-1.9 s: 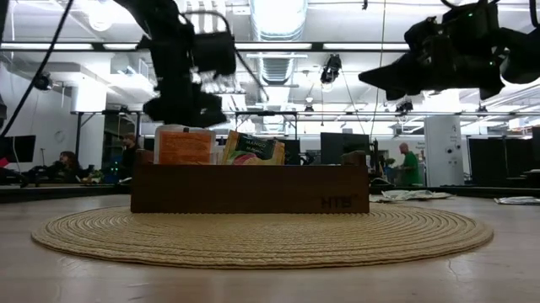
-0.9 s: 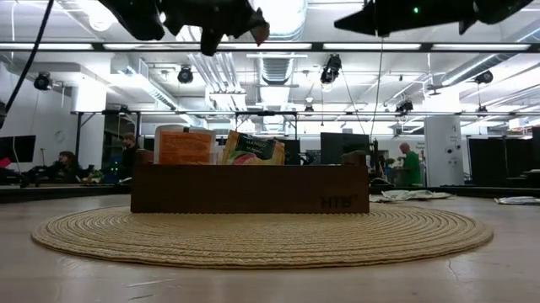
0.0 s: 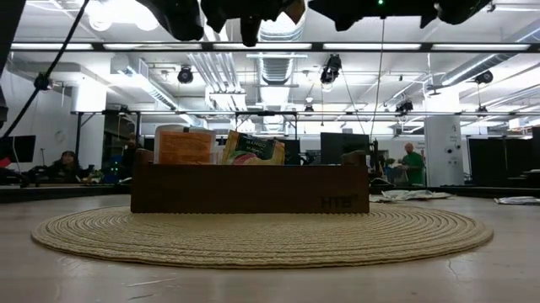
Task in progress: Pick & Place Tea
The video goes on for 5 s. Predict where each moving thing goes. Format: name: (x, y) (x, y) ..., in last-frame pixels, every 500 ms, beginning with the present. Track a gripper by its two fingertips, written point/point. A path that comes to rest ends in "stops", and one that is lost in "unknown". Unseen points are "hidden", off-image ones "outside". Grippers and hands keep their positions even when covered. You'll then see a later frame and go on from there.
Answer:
yellow mango tea packet: (293, 8) (294, 8) (294, 6) (304, 3) (304, 11) (289, 52) (266, 90) (252, 141) (252, 161) (252, 162) (252, 151)
robot's left gripper: outside outside outside outside (269, 24)/(280, 13) (244, 54)/(254, 46) (225, 73)/(237, 64) stops
robot's right gripper: (307, 5)/(314, 2) (298, 6)/(303, 3) (300, 4)/(300, 4) outside (321, 9)/(321, 9) (303, 51)/(303, 51) (282, 83)/(282, 83) (267, 127)/(267, 127) (269, 147)/(269, 147) (270, 149)/(270, 149) (282, 122)/(271, 124)

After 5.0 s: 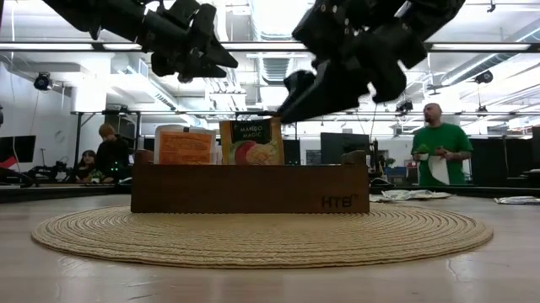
yellow mango tea packet: (252, 151) (252, 151) (252, 151) (250, 164) (257, 160) (257, 157) (256, 156) (258, 147) stops
robot's right gripper: (282, 122)/(271, 124) (275, 88)/(272, 90) (256, 118)/(256, 118) (258, 161)/(258, 161) (261, 161)/(261, 161) (261, 108)/(261, 108) (266, 136)/(266, 136) (261, 113)/(261, 113) (268, 109)/(268, 109) (265, 124)/(265, 124) (265, 109)/(265, 109)

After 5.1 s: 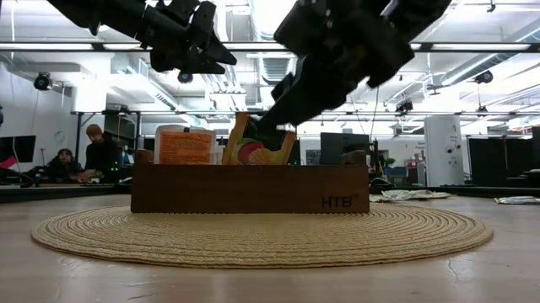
yellow mango tea packet: (256, 151) (256, 162) stops
robot's left gripper: (224, 71)/(235, 62) (224, 71)/(235, 63) (224, 72)/(235, 64) (220, 80)/(231, 73) (189, 107)/(203, 105) (162, 140)/(179, 136) (147, 153)/(166, 149) (150, 182)/(169, 182) (150, 198)/(166, 199) (170, 189)/(170, 189) (194, 141)/(194, 141)
robot's right gripper: (264, 124)/(264, 124) (247, 132)/(247, 132) (257, 110)/(257, 110) (255, 133)/(255, 133) (281, 98)/(281, 98) (306, 109)/(306, 109) (325, 113)/(325, 113) stops

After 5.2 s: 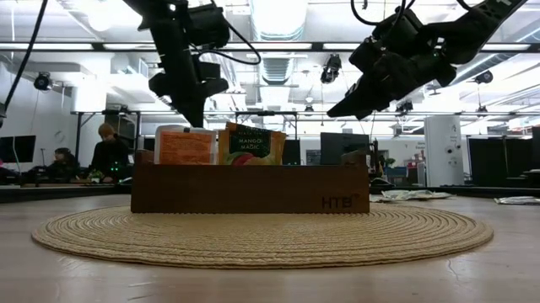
yellow mango tea packet: hidden hidden hidden hidden hidden hidden hidden hidden hidden (229, 109) (244, 82)
robot's left gripper: (201, 130)/(201, 130) (199, 131)/(199, 131) (198, 132)/(198, 132) (194, 133)/(200, 134) (164, 152)/(179, 156) (160, 181)/(176, 181) (158, 196)/(175, 197) (173, 198)/(174, 199) (183, 182)/(183, 182) (222, 125)/(222, 125) (248, 79)/(248, 79)
robot's right gripper: (328, 114)/(328, 114) (329, 116)/(329, 116) (329, 116)/(329, 116) (329, 117)/(329, 117) (329, 117)/(329, 117) (330, 118)/(330, 118) (330, 118)/(330, 118) (330, 118)/(330, 118) (330, 118)/(330, 118) (330, 121)/(330, 121) (363, 71)/(363, 71)

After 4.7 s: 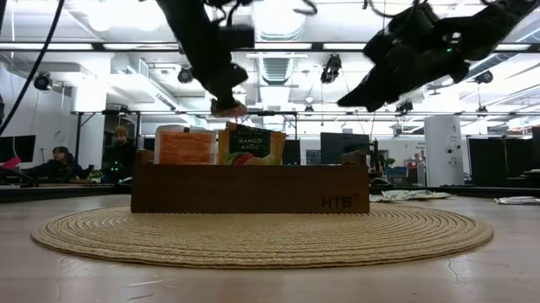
yellow mango tea packet: (229, 109) (254, 65) (272, 40) (278, 64) (252, 123) (249, 133) (251, 141) (261, 127) (299, 170) (308, 182) (308, 182)
robot's left gripper: (232, 107)/(232, 107) (258, 63)/(258, 63) (276, 33)/(276, 33) (286, 52)/(286, 52) (265, 109)/(265, 109) (260, 120)/(260, 120) (261, 126)/(261, 131) (262, 99)/(264, 121) (259, 88)/(260, 109) (274, 59)/(280, 71) (216, 29)/(222, 18)
robot's right gripper: (337, 104)/(337, 104) (380, 62)/(380, 62) (404, 53)/(404, 53) (404, 64)/(404, 64) (404, 64)/(404, 64) (404, 66)/(404, 66) (403, 59)/(403, 60) (403, 60)/(403, 60) (403, 61)/(403, 61) (403, 61)/(403, 61) (412, 51)/(412, 52)

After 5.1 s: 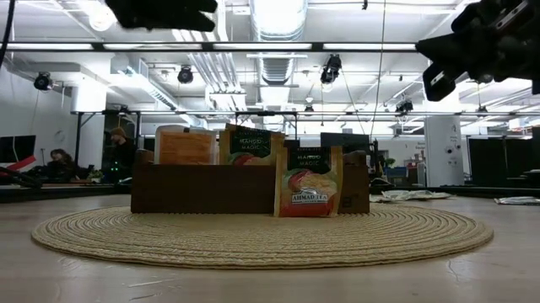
yellow mango tea packet: (308, 182) (308, 182) (308, 182) (308, 182) (308, 182) (307, 177) (267, 121) (256, 138) (251, 153) (257, 152) (250, 156)
robot's left gripper: (214, 26)/(218, 9) (195, 40)/(192, 20) (194, 32)/(192, 16) (188, 39)/(187, 25) (188, 45)/(188, 33) stops
robot's right gripper: (416, 47)/(416, 47) (416, 43)/(416, 43) (377, 52)/(377, 53) (333, 93)/(329, 107) (320, 146)/(320, 155) (327, 163)/(327, 163) (284, 98)/(284, 98) (277, 129)/(277, 129) (270, 142)/(270, 142) (267, 133)/(267, 133) (269, 143)/(269, 143)

